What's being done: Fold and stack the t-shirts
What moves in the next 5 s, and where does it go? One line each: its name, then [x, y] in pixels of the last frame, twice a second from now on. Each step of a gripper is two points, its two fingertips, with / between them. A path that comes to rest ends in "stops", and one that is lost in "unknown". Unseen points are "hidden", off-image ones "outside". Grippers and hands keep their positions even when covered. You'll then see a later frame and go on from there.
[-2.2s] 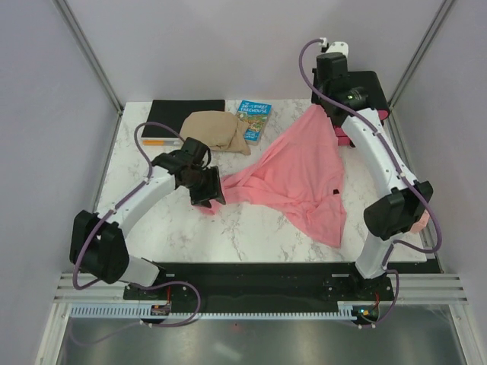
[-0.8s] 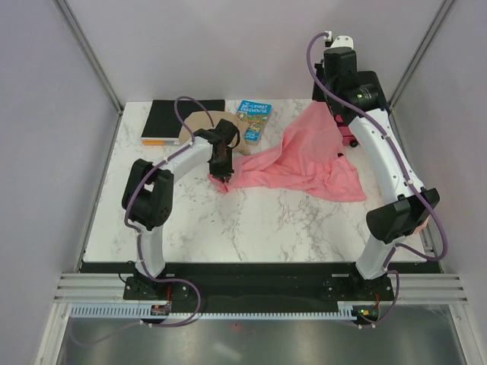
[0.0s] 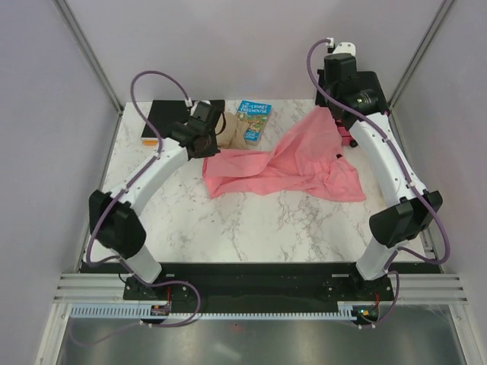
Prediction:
pink t-shirt: [297, 163] [279, 161] [273, 169] [267, 177] [260, 184] [259, 183] [257, 182] stops
robot's left gripper: [210, 152]/[210, 152] [178, 145]/[178, 145] [160, 153]/[160, 153] [152, 157]/[152, 157] [174, 149]/[174, 149] [181, 152]/[188, 150] [177, 164]/[187, 161] [175, 165]/[186, 163] [177, 169]/[187, 167] [182, 169]/[184, 168] [181, 167]/[183, 166]
robot's right gripper: [325, 93]/[325, 93] [355, 87]/[355, 87] [360, 99]/[360, 99] [371, 86]/[371, 86] [316, 101]/[316, 101] [302, 110]/[302, 110] stops

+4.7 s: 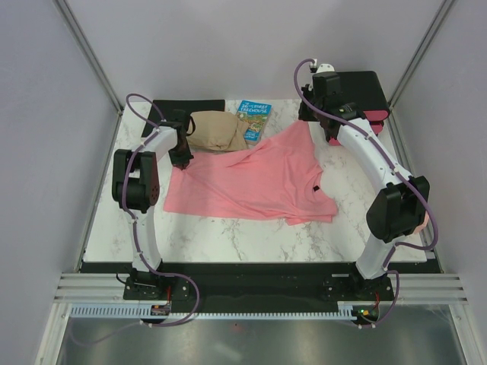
pink t-shirt: [256, 181] [254, 179] [252, 177] [250, 174] [264, 173] [274, 180] [263, 191] [259, 207] [255, 222] [253, 229] [255, 221]
robot's left gripper: [183, 168]/[183, 168] [181, 162]/[181, 162] [180, 160]/[180, 160] [166, 138]/[166, 138] [145, 146]/[145, 146] [135, 160]/[135, 160] [137, 168]/[137, 168] [99, 209]/[99, 209] [106, 199]/[106, 199] [143, 178]/[143, 178] [165, 170]/[165, 170]
robot's right gripper: [301, 111]/[301, 111] [301, 111]/[301, 111] [303, 113]/[303, 113] [325, 105]/[325, 105] [358, 99]/[358, 99] [400, 108]/[400, 108] [387, 116]/[387, 116] [446, 151]/[446, 151] [437, 139]/[437, 139] [368, 127]/[368, 127] [341, 138]/[341, 138]

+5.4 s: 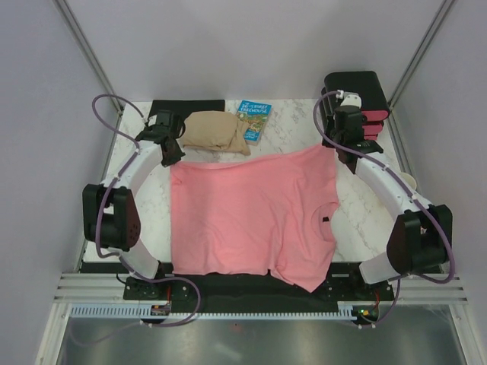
robot's left gripper: [174, 161]/[174, 161] [177, 153]/[177, 153] [178, 145]/[178, 145] [175, 151]/[175, 151] [167, 151]/[167, 151] [168, 150]/[168, 150] [160, 154]/[171, 148] [177, 167]/[181, 165] [187, 179]/[187, 179] [188, 184]/[188, 184] [186, 193]/[186, 193]
robot's right gripper: [328, 135]/[328, 135] [320, 125]/[320, 125] [316, 122]/[316, 122] [311, 127]/[311, 127] [308, 128]/[308, 128] [304, 129]/[304, 129] [303, 136]/[312, 136] [303, 146]/[312, 146] [305, 157]/[307, 157] [313, 166]/[313, 166] [315, 170]/[316, 170]

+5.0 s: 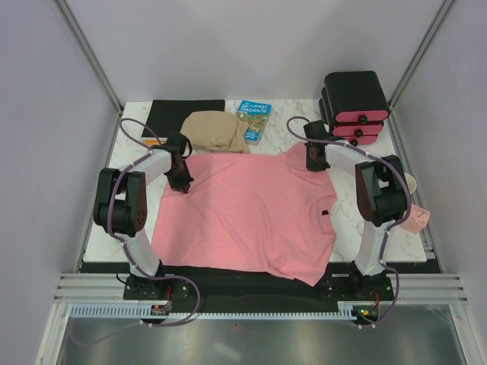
robot's left gripper: [186, 191]/[186, 191] [182, 196]/[185, 194] [175, 169]/[182, 166] [171, 172]/[178, 169] [171, 173]/[179, 169] [171, 173]/[178, 170] [171, 171]/[179, 168] [173, 172]/[180, 169] [173, 171]/[181, 168] [172, 160]/[180, 156] [178, 164]/[185, 160]
robot's right gripper: [315, 170]/[316, 170] [315, 164]/[321, 165] [310, 127]/[320, 128] [306, 142]/[319, 142] [306, 146]/[319, 146] [304, 143]/[317, 143] [304, 142]/[316, 142] [305, 135]/[317, 136] [303, 134]/[315, 134] [298, 138]/[309, 140] [281, 133]/[293, 136]

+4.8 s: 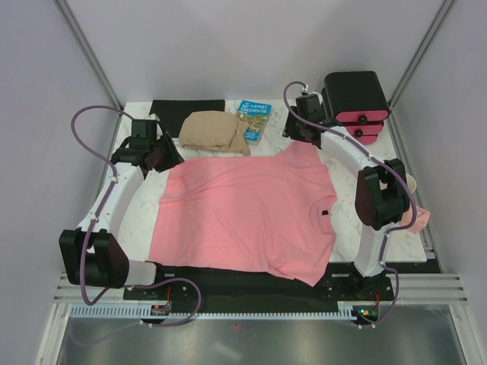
robot's left gripper: [175, 163]/[182, 160] [182, 157]/[189, 154] [185, 154]/[192, 151] [184, 157]/[191, 153] [192, 167]/[202, 162] [195, 160]/[205, 155] [194, 162]/[204, 157] [191, 177]/[201, 172] stops
robot's right gripper: [285, 133]/[296, 136] [289, 134]/[300, 138] [285, 132]/[297, 136] [294, 138]/[308, 142] [335, 160]/[352, 167] [377, 149]/[393, 158] [392, 164]/[407, 176] [389, 175]/[404, 187] [388, 176]/[402, 187] [383, 178]/[397, 189] [390, 184]/[391, 184]

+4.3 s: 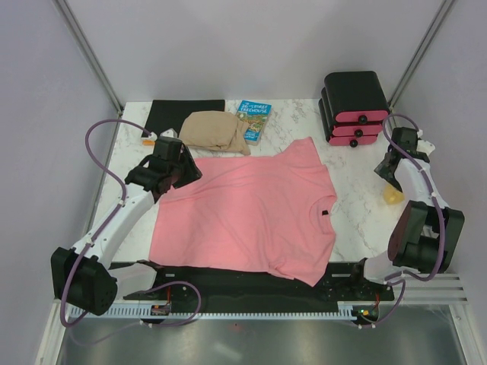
yellow mug: [399, 189] [396, 189] [393, 190] [380, 180] [353, 153] [325, 126] [297, 114] [288, 122] [291, 123] stops
robot's left gripper: [191, 177]/[200, 173] [191, 178]/[201, 173] [191, 178]/[201, 174] [192, 178]/[202, 174] [194, 178]/[203, 174] [193, 180]/[202, 176] [194, 182]/[203, 178] [192, 185]/[201, 182] [195, 188]/[204, 185] [197, 190]/[206, 187] [199, 193]/[208, 190]
robot's right gripper: [384, 177]/[398, 188] [385, 181]/[394, 187] [391, 184]/[391, 184] [379, 165]/[379, 165] [340, 108]/[340, 108] [310, 109]/[310, 109] [292, 107]/[292, 107] [282, 114]/[282, 114] [283, 112]/[283, 112] [287, 119]/[287, 119] [283, 122]/[289, 121]

